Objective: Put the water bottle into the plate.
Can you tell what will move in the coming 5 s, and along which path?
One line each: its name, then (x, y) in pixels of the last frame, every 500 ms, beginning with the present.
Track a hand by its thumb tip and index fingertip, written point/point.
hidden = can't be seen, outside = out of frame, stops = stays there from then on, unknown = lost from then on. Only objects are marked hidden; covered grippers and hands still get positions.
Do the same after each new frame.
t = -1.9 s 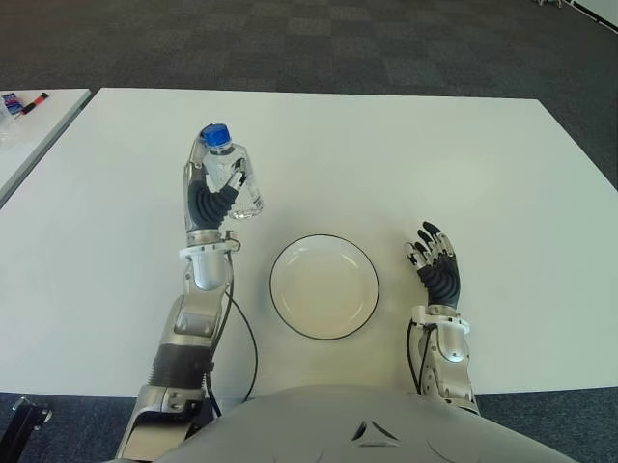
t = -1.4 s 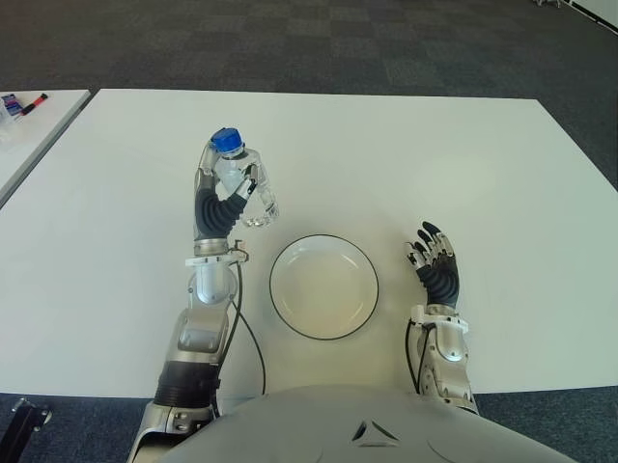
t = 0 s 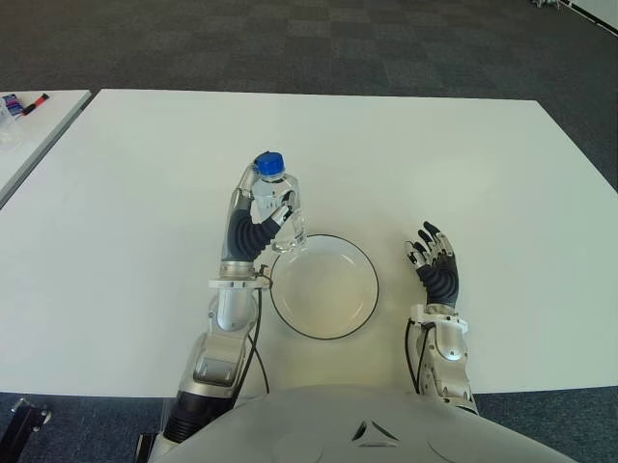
clear water bottle with blue cap: (280, 205) (289, 212) (295, 218) (296, 221) (296, 226) (295, 232) (299, 236) (302, 239) (304, 241) stops
left robot hand: (291, 194)/(267, 154) (301, 203)/(281, 163) (308, 210)/(289, 171) (310, 213)/(291, 176) (309, 217)/(292, 182) (308, 222)/(293, 189) (312, 224)/(296, 192) (315, 227)/(300, 195) (317, 229)/(302, 197) stops

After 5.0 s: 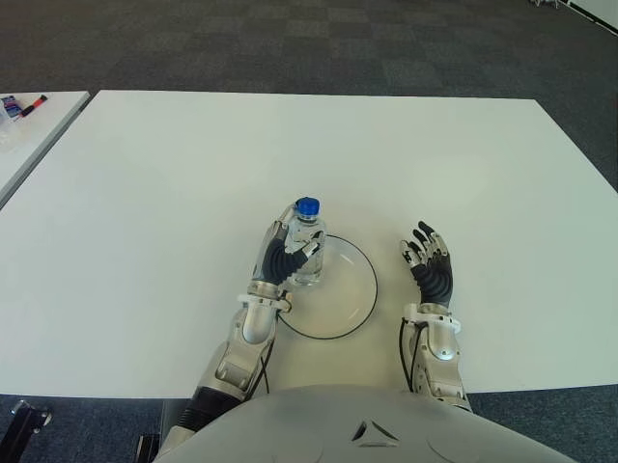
left robot hand: (321, 232)/(305, 201) (321, 234)/(306, 201) (322, 234)/(307, 202) (322, 234)/(307, 202) (319, 234)/(305, 201) (318, 233)/(304, 200) (318, 233)/(303, 199) (318, 233)/(303, 198) (320, 235)/(305, 197) (324, 238)/(307, 197) (330, 252)/(306, 199)

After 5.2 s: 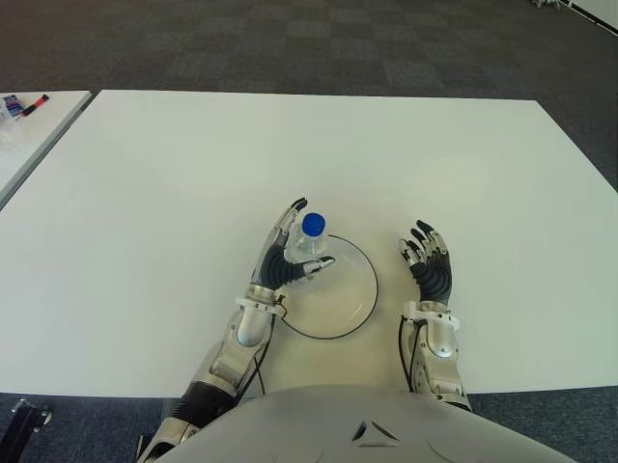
left robot hand: (332, 259)/(305, 200) (331, 259)/(304, 200) (331, 259)/(303, 199) (332, 258)/(304, 198) (332, 257)/(305, 198) (330, 255)/(304, 197) (329, 253)/(303, 195) (328, 250)/(302, 188) (327, 247)/(301, 183) (319, 240)/(290, 178) (299, 227)/(264, 169)

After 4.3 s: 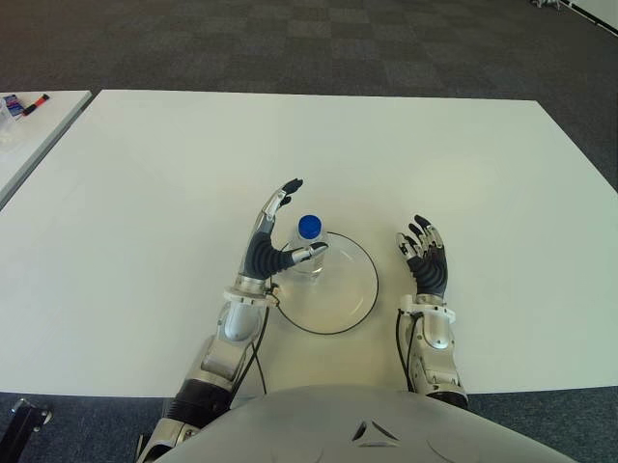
left robot hand: (326, 245)/(300, 181) (307, 232)/(274, 172) (288, 220)/(248, 163) (268, 207)/(222, 154) (265, 195)/(214, 142) (254, 188)/(202, 139) (254, 187)/(205, 143) (258, 193)/(212, 155) (260, 200)/(217, 165) (259, 204)/(219, 175) (257, 205)/(221, 182)

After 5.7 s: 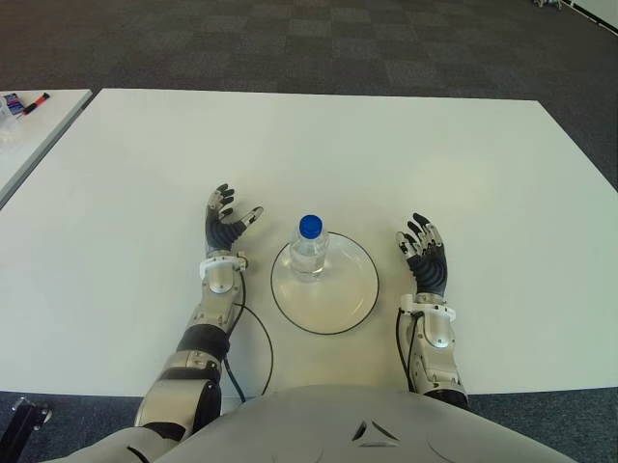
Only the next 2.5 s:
left robot hand: (262, 208)/(227, 185) (254, 206)/(234, 191) (250, 209)/(241, 196) (246, 213)/(248, 201) (246, 214)/(251, 203) (246, 216)/(251, 205)

